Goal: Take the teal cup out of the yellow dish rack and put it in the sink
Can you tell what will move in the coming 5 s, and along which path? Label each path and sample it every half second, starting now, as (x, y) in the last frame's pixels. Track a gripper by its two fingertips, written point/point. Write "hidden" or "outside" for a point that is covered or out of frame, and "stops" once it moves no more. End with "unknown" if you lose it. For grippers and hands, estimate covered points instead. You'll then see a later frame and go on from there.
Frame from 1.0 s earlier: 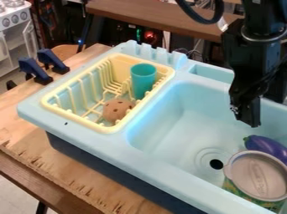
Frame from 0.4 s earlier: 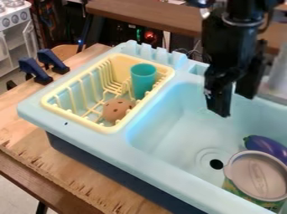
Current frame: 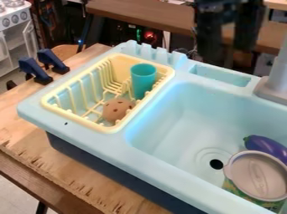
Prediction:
black robot gripper: (210, 60)/(244, 50) (187, 63)/(223, 56) (164, 67)/(201, 62) (142, 69)/(179, 68) (123, 69)/(158, 69) (107, 69)/(141, 69) (108, 68)/(139, 67) (107, 68)/(137, 66) (114, 69)/(145, 68) (120, 75)/(148, 73) (117, 86)/(135, 82)

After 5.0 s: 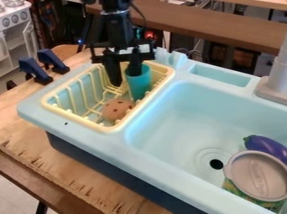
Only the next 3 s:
teal plastic cup: (139, 81) (144, 74) (166, 58) (193, 70) (197, 100) (192, 115) (196, 116)
black robot gripper: (117, 86)/(135, 82) (129, 73)/(138, 71) (150, 57)/(160, 55) (176, 68)/(187, 67) (181, 95)/(193, 94) (176, 108)/(193, 107) (172, 108)/(204, 112)

